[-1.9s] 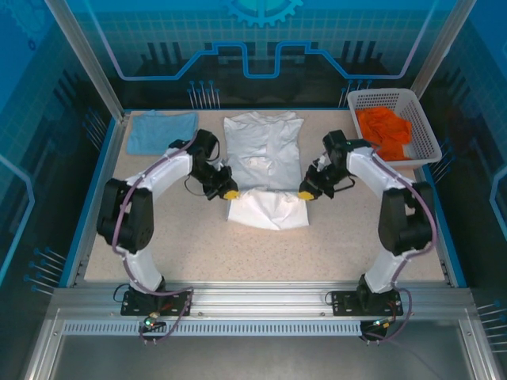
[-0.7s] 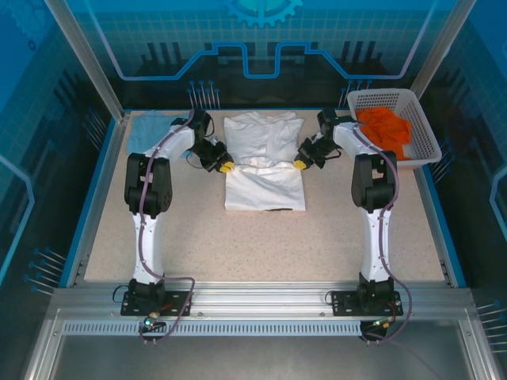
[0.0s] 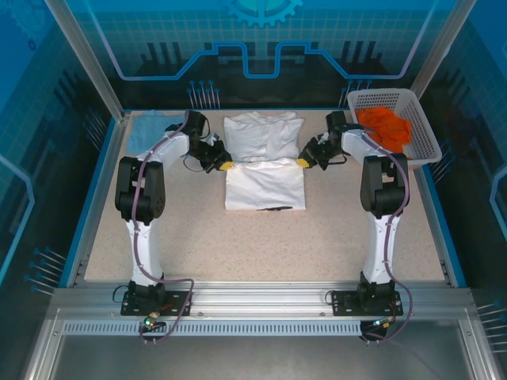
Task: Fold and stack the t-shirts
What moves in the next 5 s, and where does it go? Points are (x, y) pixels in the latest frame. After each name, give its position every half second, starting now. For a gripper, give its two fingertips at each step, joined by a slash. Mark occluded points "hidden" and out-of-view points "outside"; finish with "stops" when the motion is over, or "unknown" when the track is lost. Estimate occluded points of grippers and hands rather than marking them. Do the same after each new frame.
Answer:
white t-shirt with black print: (264, 162) (265, 162) (265, 162) (264, 174) (264, 189) (266, 190) (265, 190) (265, 189) (265, 188) (269, 200) (269, 191)
robot's left gripper: (231, 166)/(232, 165) (219, 166)/(228, 158) (249, 180)/(256, 177) (236, 222)/(244, 219) (216, 240)/(227, 236) (223, 228)/(235, 221) (228, 247)/(237, 238) (232, 247)/(235, 244) (232, 238)/(232, 238) (226, 254)/(227, 254) (235, 199)/(236, 199)
robot's right gripper: (298, 163)/(298, 163) (296, 152)/(305, 164) (286, 180)/(289, 183) (286, 214)/(289, 216) (287, 235)/(296, 239) (305, 216)/(315, 224) (308, 238)/(319, 245) (309, 237)/(313, 240) (312, 237)/(312, 237) (311, 256)/(312, 257) (309, 201)/(309, 201)

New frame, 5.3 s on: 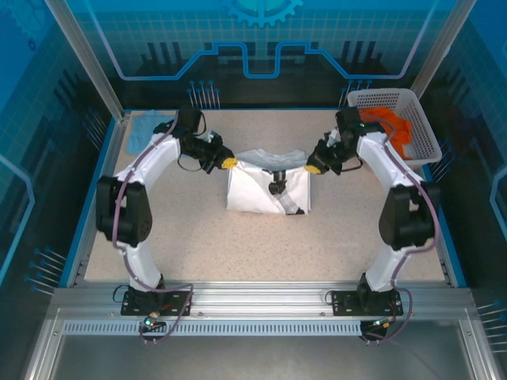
white t-shirt with black print: (268, 183) (265, 172) (265, 171) (265, 171) (265, 171) (265, 171) (266, 172) (269, 173) (269, 173) (272, 174) (265, 167)
robot's left gripper: (235, 163)/(236, 163) (230, 145)/(235, 135) (227, 135)/(233, 127) (236, 168)/(253, 159) (237, 175)/(254, 167) (266, 172)/(267, 171) (244, 197)/(247, 195) (219, 189)/(230, 179) (226, 159)/(241, 150) (245, 156)/(254, 155) (244, 147)/(245, 146)
robot's right gripper: (307, 169)/(307, 169) (300, 150)/(305, 156) (297, 137)/(305, 146) (272, 179)/(283, 187) (272, 179)/(284, 188) (275, 183)/(280, 186) (278, 192)/(281, 194) (277, 188)/(284, 194) (280, 169)/(292, 178) (292, 179)/(305, 190) (300, 183)/(312, 194)

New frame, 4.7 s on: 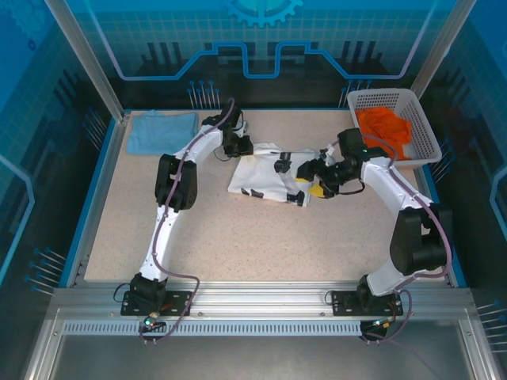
white t-shirt with black print: (273, 174) (254, 160) (223, 141) (200, 133) (180, 126) (169, 124) (168, 133) stops
robot's left gripper: (247, 156)/(250, 155) (236, 132)/(237, 132) (209, 114)/(210, 114) (188, 103)/(190, 103) (168, 96)/(170, 97) (154, 94)/(155, 95) (109, 109)/(136, 107) (134, 97)/(163, 84) (120, 173)/(144, 154) (133, 204)/(159, 192) (150, 185)/(176, 177)
robot's right gripper: (296, 180)/(308, 191) (305, 186)/(318, 198) (310, 191)/(323, 204) (309, 194)/(323, 207) (308, 191)/(321, 204) (302, 187)/(315, 200) (300, 184)/(314, 196) (309, 169)/(332, 181) (352, 167)/(384, 176) (341, 207)/(371, 203) (336, 200)/(364, 195)

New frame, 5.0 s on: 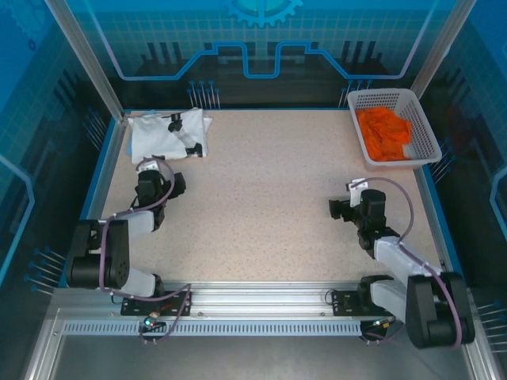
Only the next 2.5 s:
robot's left gripper: (151, 185)/(176, 177) (156, 181)/(182, 176) (162, 176)/(189, 175) stops
robot's right gripper: (336, 199)/(363, 195) (327, 182)/(353, 176) (325, 187)/(350, 181) (327, 175)/(354, 171) stops

